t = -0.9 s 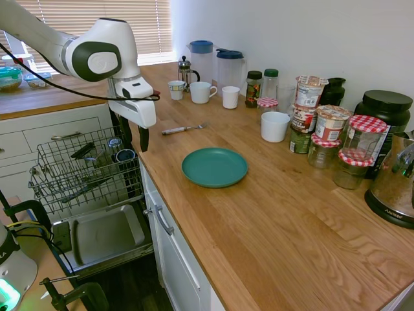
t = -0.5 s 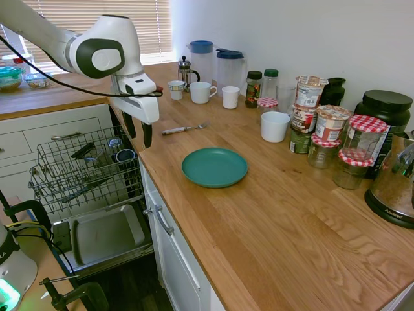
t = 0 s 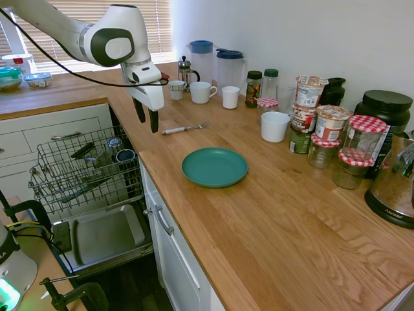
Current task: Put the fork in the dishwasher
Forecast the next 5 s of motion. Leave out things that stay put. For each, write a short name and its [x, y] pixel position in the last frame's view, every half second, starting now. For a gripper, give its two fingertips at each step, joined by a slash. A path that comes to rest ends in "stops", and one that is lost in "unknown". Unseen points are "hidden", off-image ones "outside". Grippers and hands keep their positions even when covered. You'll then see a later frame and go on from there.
metal fork with white handle: [184, 129] [184, 129] [184, 129] [184, 129] [184, 129] [184, 129] [184, 129] [184, 129] [184, 128] [185, 120] [162, 114]
gripper: [156, 130]/[145, 121] [167, 119]/[162, 110] [179, 118]/[174, 110] [186, 124]/[181, 115] [185, 129]/[180, 121] [185, 133]/[180, 124] [185, 133]/[180, 124] [186, 131]/[182, 125] [185, 129]/[183, 126] [187, 121]/[187, 121] [166, 115]/[166, 114]

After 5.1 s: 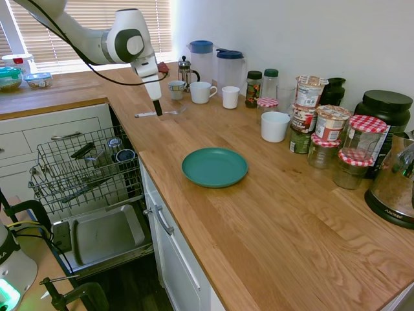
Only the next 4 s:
metal fork with white handle: [158, 113] [145, 111] [125, 115] [95, 128] [82, 147] [90, 162] [94, 172] [93, 176] [94, 179]
gripper: [162, 114]/[162, 113] [143, 110]/[143, 110] [128, 113]/[128, 112] [94, 127]/[93, 127] [80, 146]/[80, 146] [91, 163]/[91, 162] [94, 171]/[94, 171] [92, 176]/[92, 175] [94, 178]/[93, 177]

